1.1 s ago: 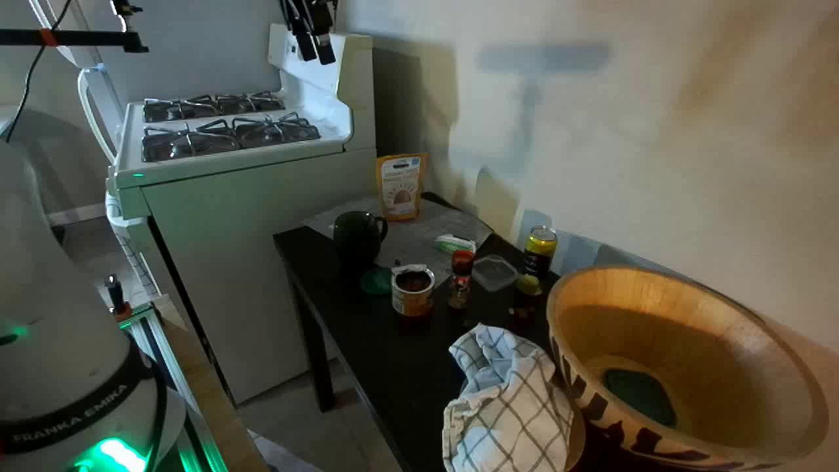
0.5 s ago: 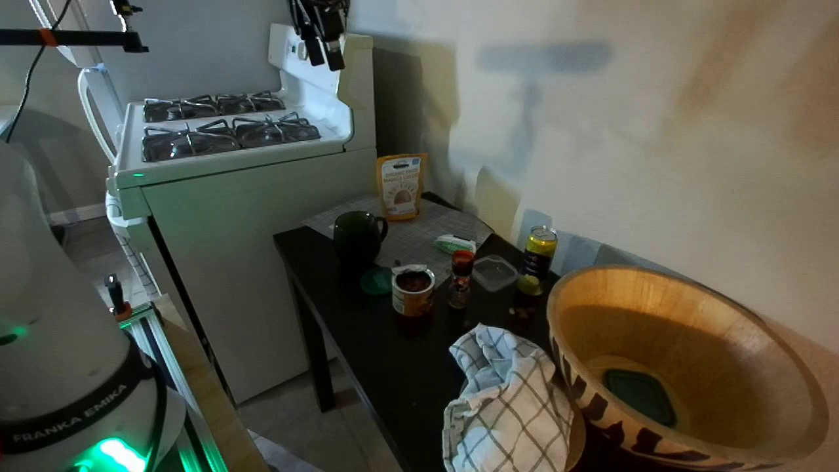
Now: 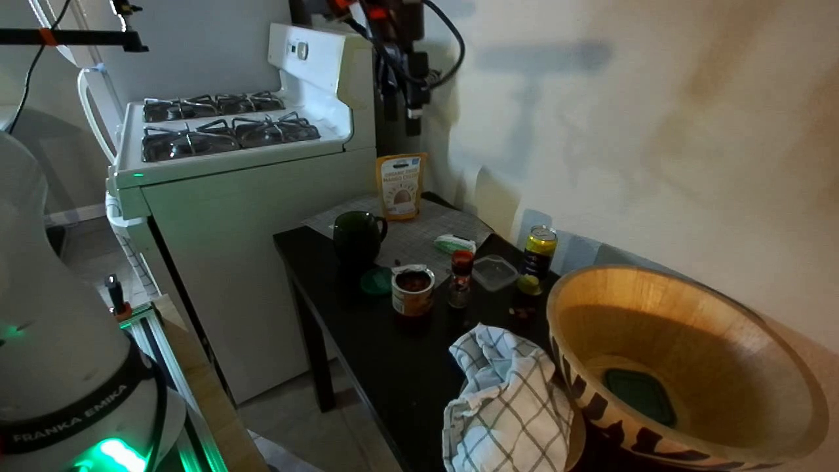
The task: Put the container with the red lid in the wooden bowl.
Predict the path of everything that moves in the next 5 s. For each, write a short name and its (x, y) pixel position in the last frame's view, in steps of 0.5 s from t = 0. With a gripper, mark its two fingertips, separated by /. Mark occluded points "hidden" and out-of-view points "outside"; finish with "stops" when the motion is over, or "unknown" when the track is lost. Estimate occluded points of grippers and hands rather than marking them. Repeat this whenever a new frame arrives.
spice jar with red lid: (460, 279) (460, 279) (460, 279) (460, 279) (460, 279) (459, 278) (456, 270) (475, 240) (552, 204) (631, 216) (645, 268)
gripper: (414, 134)/(392, 121) (470, 210)/(461, 189) (474, 217)/(459, 196) (479, 256)/(453, 233) (473, 268)/(446, 247) (471, 272)/(450, 255) (465, 273)/(451, 262) (476, 234)/(460, 223) (564, 199)/(545, 181) (668, 211)/(645, 188) (663, 274)/(646, 251)

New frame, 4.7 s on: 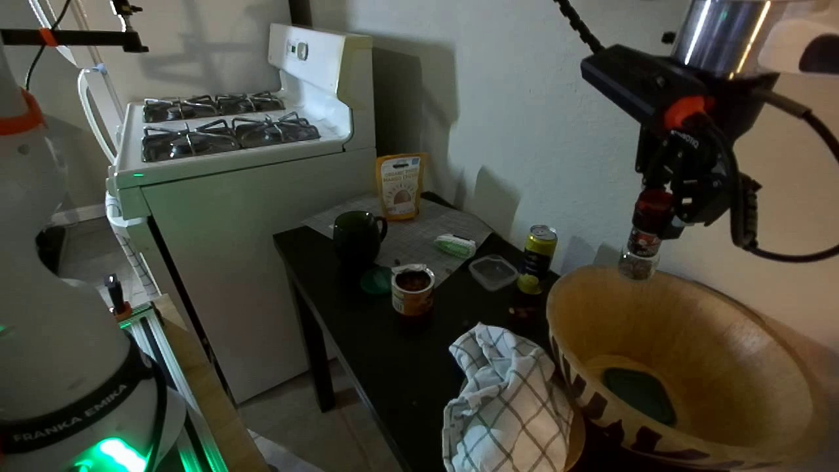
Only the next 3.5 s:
spice jar with red lid: (646, 235) (644, 297) (637, 315) (629, 330) (622, 342) (620, 339) stops
gripper: (669, 240)/(649, 218) (663, 305)/(647, 281) (647, 334)/(634, 310) (639, 338)/(626, 316) (641, 347)/(629, 326) (649, 352)/(632, 322) (663, 294)/(618, 258) (589, 271)/(535, 244)

